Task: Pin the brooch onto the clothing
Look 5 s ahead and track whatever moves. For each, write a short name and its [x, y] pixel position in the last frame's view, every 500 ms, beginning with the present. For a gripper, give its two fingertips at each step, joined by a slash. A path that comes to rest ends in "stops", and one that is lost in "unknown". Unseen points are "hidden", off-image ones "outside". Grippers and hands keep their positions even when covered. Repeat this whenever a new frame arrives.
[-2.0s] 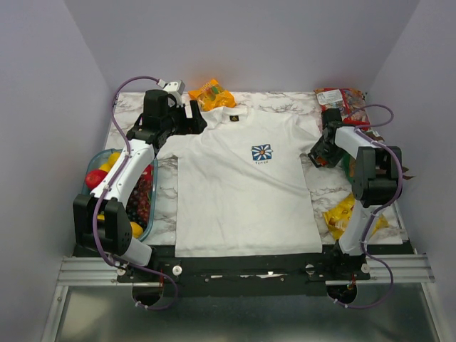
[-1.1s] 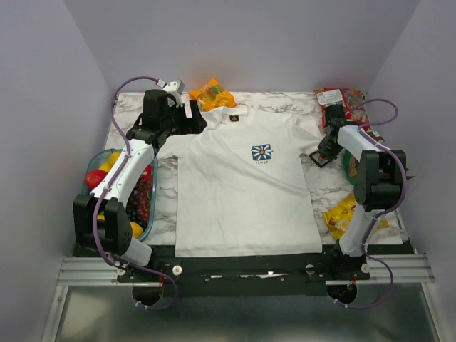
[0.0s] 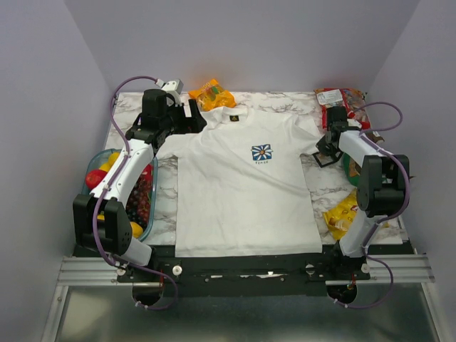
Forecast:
small gold brooch: [321, 154] hidden [281, 132] hidden hidden hidden hidden [245, 155] [251, 160] [258, 164] [259, 165]
robot's left gripper: [185, 122]/[205, 122] [192, 122]/[211, 124] [234, 142]/[249, 158] [233, 142]/[250, 159] [229, 140]/[243, 152] [233, 143]/[236, 146] [234, 146]/[234, 146] [242, 158]/[242, 158] [255, 168]/[255, 168] [258, 172]/[258, 172] [259, 173]/[259, 173]
robot's right gripper: [323, 152]/[323, 152] [323, 145]/[323, 145] [283, 128]/[283, 128] [249, 139]/[249, 139] [240, 141]/[240, 141] [233, 143]/[233, 143] [232, 141]/[235, 143] [277, 119]/[289, 130] [276, 161]/[288, 158] [269, 171]/[276, 161] [260, 174]/[263, 165]

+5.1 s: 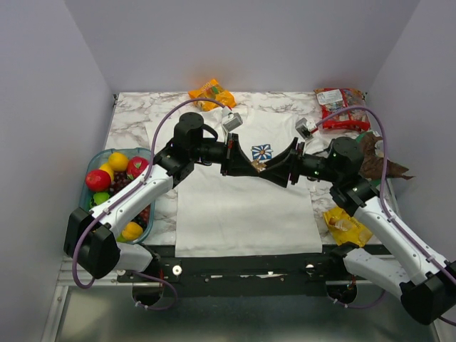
small gold brooch: [259, 165] [257, 165] [256, 165] [255, 166] [257, 176] [265, 185] [264, 179] [264, 179] [263, 178] [263, 176] [256, 168]
robot's left gripper: [260, 173]/[260, 173] [259, 174]/[259, 174] [260, 175]/[260, 175] [259, 176]/[259, 176] [259, 186]/[259, 186] [266, 191]/[266, 191] [267, 189]/[267, 189] [267, 189]/[267, 189] [266, 187]/[266, 187] [266, 187]/[266, 187] [258, 174]/[258, 174]
robot's right gripper: [259, 173]/[262, 165] [258, 168]/[260, 163] [256, 167]/[256, 166] [254, 169]/[254, 168] [254, 179]/[255, 177] [264, 179]/[268, 168] [265, 182]/[268, 176] [267, 179]/[270, 175] [266, 177]/[267, 175] [263, 178]/[266, 173] [270, 180]/[277, 168]

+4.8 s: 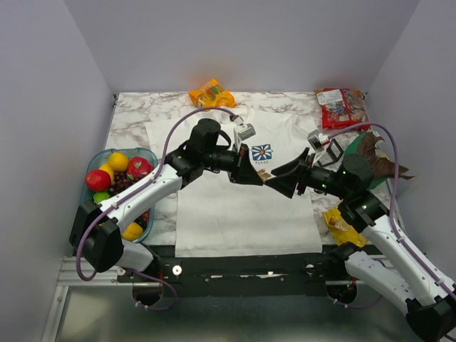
small gold brooch: [264, 175] [242, 157] hidden hidden hidden hidden hidden hidden hidden hidden hidden
robot's left gripper: [264, 182]/[264, 182] [244, 165]/[244, 165] [217, 150]/[217, 150] [205, 150]/[205, 150] [207, 152]/[207, 152] [208, 153]/[208, 153] [209, 153]/[209, 153] [208, 152]/[208, 152] [208, 153]/[208, 153] [207, 153]/[207, 153] [195, 151]/[195, 151]
robot's right gripper: [266, 181]/[271, 172] [275, 167]/[287, 162] [257, 173]/[275, 174] [266, 149]/[284, 151] [290, 141]/[307, 144] [294, 148]/[306, 150] [299, 153]/[302, 154] [301, 154]/[301, 154] [309, 150]/[309, 150] [300, 143]/[315, 146] [237, 133]/[254, 130]

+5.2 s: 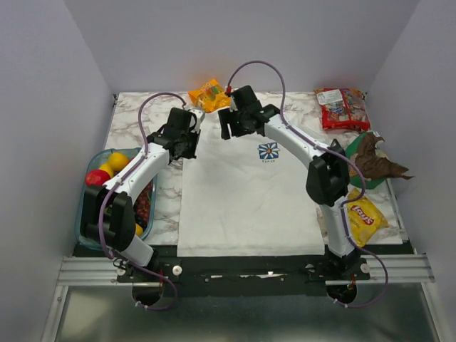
small gold brooch: hidden [191, 141] [192, 136] [192, 130] [195, 134] [198, 138] [201, 142] stops
robot's left gripper: [193, 152]/[193, 152] [191, 148]/[191, 148] [193, 143]/[193, 143] [196, 137]/[196, 137] [202, 144]/[202, 144] [203, 144]/[203, 144] [205, 147]/[205, 147] stops
robot's right gripper: [223, 136]/[238, 132] [219, 150]/[230, 147] [220, 158]/[228, 155] [223, 159]/[228, 158] [223, 160]/[223, 160] [222, 157]/[222, 157] [218, 157]/[227, 155] [220, 157]/[230, 155] [223, 159]/[229, 157] [225, 158]/[225, 158] [224, 156]/[224, 156]

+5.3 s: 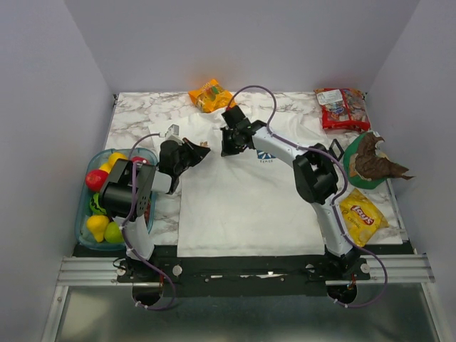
small gold brooch: [204, 144] [207, 145] [208, 146] [208, 146] [209, 148] [210, 152] [211, 153] stops
robot's left gripper: [209, 148]/[209, 148] [212, 150]/[212, 150] [213, 150]/[213, 150] [213, 150]/[213, 150] [214, 151]/[214, 151] [215, 154]/[215, 154] [215, 158]/[215, 158] [218, 157]/[218, 157] stops
robot's right gripper: [221, 156]/[221, 156] [221, 157]/[221, 157] [221, 157]/[221, 157] [221, 157]/[221, 157] [220, 157]/[220, 157] [220, 156]/[220, 156] [219, 156]/[219, 156] [219, 154]/[222, 155] [229, 142]/[238, 145] [227, 149]/[234, 152] [225, 151]/[230, 154]

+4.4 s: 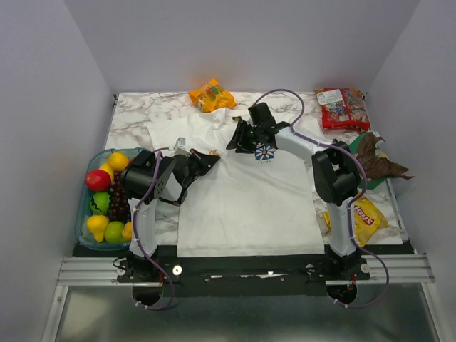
small gold brooch: [214, 152] [214, 153] [214, 153] [215, 154] [217, 155] [220, 155] [223, 156] stops
robot's left gripper: [219, 156]/[219, 156] [219, 156]/[219, 156] [220, 157]/[220, 157] [220, 158]/[220, 158] [223, 159]/[223, 159] [225, 159]/[225, 159] [228, 160]/[228, 160] stops
robot's right gripper: [227, 148]/[235, 151] [225, 150]/[230, 153] [225, 155]/[229, 157] [224, 155]/[226, 156] [223, 155]/[225, 157] [224, 157]/[227, 159] [234, 144]/[243, 149] [244, 158]/[250, 161] [238, 162]/[243, 164] [236, 159]/[240, 160] [233, 160]/[237, 162]

